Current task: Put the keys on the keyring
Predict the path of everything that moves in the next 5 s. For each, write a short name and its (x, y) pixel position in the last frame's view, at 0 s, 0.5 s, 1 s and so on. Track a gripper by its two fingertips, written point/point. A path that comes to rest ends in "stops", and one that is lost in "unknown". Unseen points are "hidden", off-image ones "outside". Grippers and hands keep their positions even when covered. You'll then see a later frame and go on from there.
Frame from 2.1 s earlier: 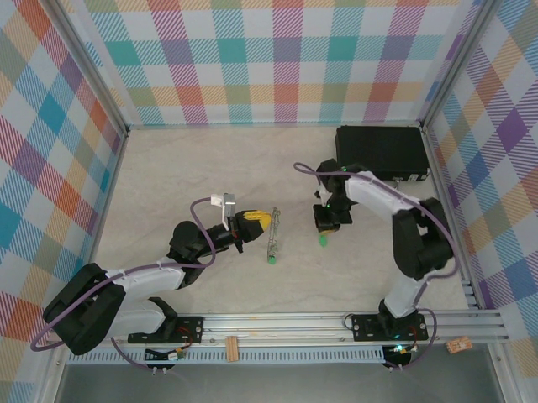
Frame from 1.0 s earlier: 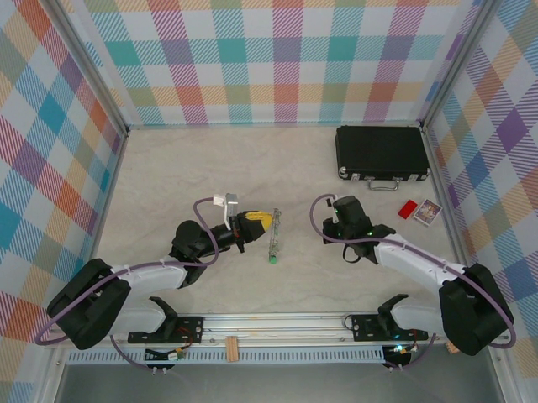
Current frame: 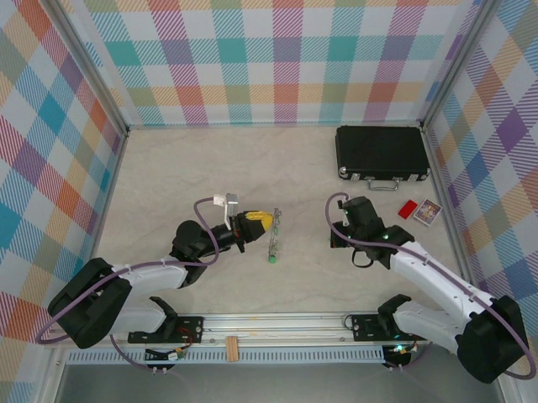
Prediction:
key with green tag: hidden (330, 252) (320, 248) (318, 243) hidden (315, 239) stops
robot's right gripper: (334, 231)/(335, 231) (331, 250)/(332, 250) (319, 241)/(319, 241) (315, 232)/(315, 232) (314, 226)/(314, 226) (313, 228)/(318, 228) (313, 219)/(322, 219) (320, 223)/(325, 224) (317, 228)/(322, 230) (315, 231)/(320, 232) (315, 231)/(318, 232)

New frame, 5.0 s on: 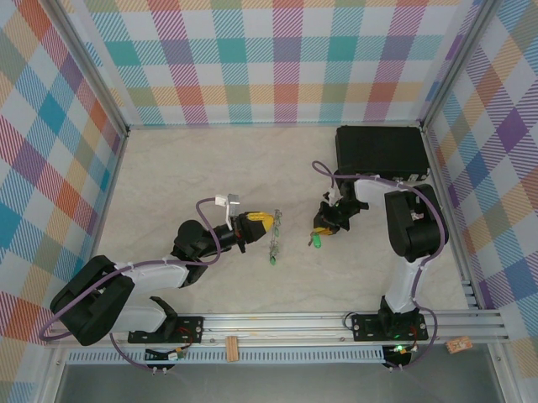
large metal keyring with keys: (275, 236) (275, 236) (276, 237) (279, 235) (289, 223) (290, 221) (285, 222) stops
key with green tag: (315, 240) (314, 240) (317, 231) (319, 208) (315, 196) (308, 200) (300, 205) stops
robot's left gripper: (273, 218)/(273, 218) (273, 219)/(273, 219) (274, 219)/(274, 219) (277, 218)/(277, 218) (289, 204)/(289, 204) (289, 203)/(289, 203) (284, 203)/(284, 203) (280, 202)/(280, 202) stops
robot's right gripper: (315, 231)/(318, 232) (316, 232)/(316, 232) (320, 226)/(320, 226) (325, 202)/(325, 202) (319, 187)/(319, 187) (310, 189)/(310, 189) (299, 199)/(299, 199) stops

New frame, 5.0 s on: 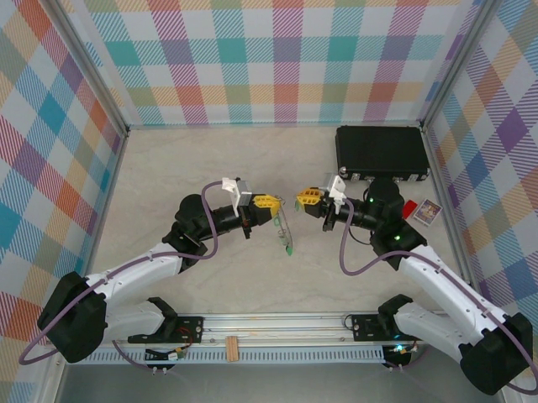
large metal keyring with keys: (283, 223) (265, 211) (266, 213) (275, 221) (274, 219) (271, 218) (272, 219) (273, 219) (275, 221) (276, 223) (273, 220)
key with green tag: (297, 204) (295, 206) (293, 205) (289, 205) (285, 207) (282, 207) stops
robot's left gripper: (279, 203)/(279, 203) (262, 192)/(262, 192) (261, 191)/(261, 191) (269, 200)/(269, 200) stops
robot's right gripper: (297, 197)/(297, 197) (296, 198)/(296, 198) (295, 198)/(295, 198) (289, 199)/(289, 199) (286, 200)/(286, 200) (282, 200)/(282, 200) stops

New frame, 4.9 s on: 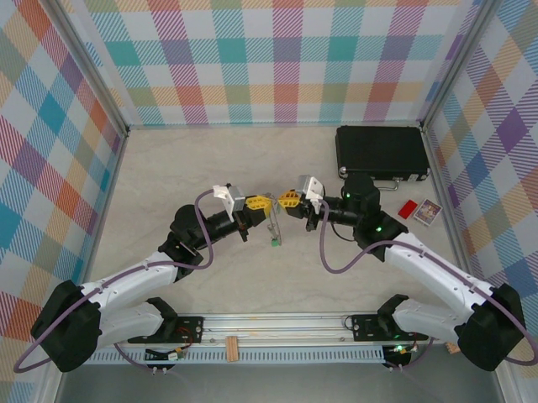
large metal keyring with keys: (273, 220) (273, 220) (272, 221) (272, 219) (273, 222) (279, 225) stops
key with green tag: (278, 207) (278, 208) (278, 209) (277, 210) (281, 206) (287, 213) stops
robot's right gripper: (279, 201)/(279, 201) (279, 204)/(279, 203) (279, 203)/(279, 203) (273, 217)/(274, 217) (279, 209)/(279, 209) (293, 203)/(293, 203) (288, 210)/(288, 210) stops

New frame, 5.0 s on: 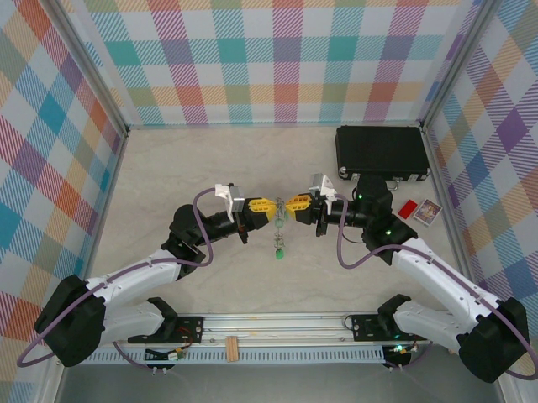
large metal keyring with keys: (279, 227) (276, 225) (278, 227) (279, 227) (278, 226) (276, 225) (278, 220) (282, 219) stops
robot's left gripper: (276, 206)/(276, 206) (276, 206)/(276, 206) (276, 206)/(276, 206) (277, 207)/(277, 207) (277, 206)/(277, 206) (276, 204)/(276, 204) (273, 197)/(273, 197) (281, 195)/(281, 195) stops
robot's right gripper: (286, 207)/(286, 207) (286, 206)/(286, 206) (285, 208)/(285, 208) (285, 209)/(285, 209) (282, 212)/(282, 212) (279, 214)/(280, 212) (289, 229)/(294, 217) (300, 207)/(309, 199) (293, 195)/(296, 191) (288, 196)/(290, 192) (287, 195)/(287, 194)

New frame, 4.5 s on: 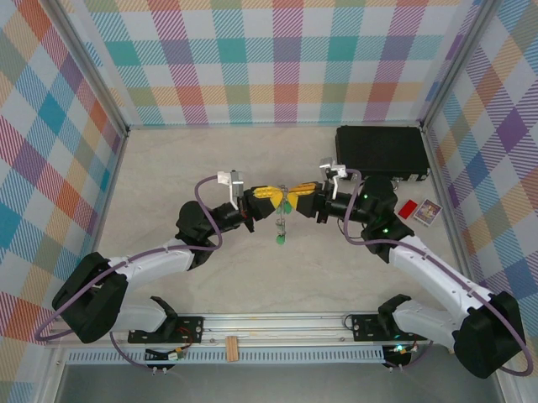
large metal keyring with keys: (282, 213) (282, 217) (282, 221) (282, 221) (287, 234) (279, 233) (282, 238) (286, 234) (285, 220) stops
key with green tag: (287, 205) (288, 208) (290, 211) (289, 211) (293, 221) (291, 223) (290, 225) (288, 222) (287, 207) stops
robot's left gripper: (282, 193)/(282, 193) (283, 194)/(283, 194) (280, 194)/(281, 196) (273, 200)/(274, 202) (275, 207)/(276, 211) (281, 209)/(282, 213) (284, 213)/(284, 213) (284, 209)/(284, 209) (283, 195)/(283, 195) stops
robot's right gripper: (288, 196)/(290, 192) (287, 195)/(287, 194) (289, 198)/(289, 198) (288, 201)/(288, 201) (288, 212)/(288, 211) (287, 215)/(287, 215) (287, 215)/(287, 215) (290, 216)/(291, 208) (299, 213)/(302, 205) (295, 206)/(298, 200) (290, 206)/(293, 198)

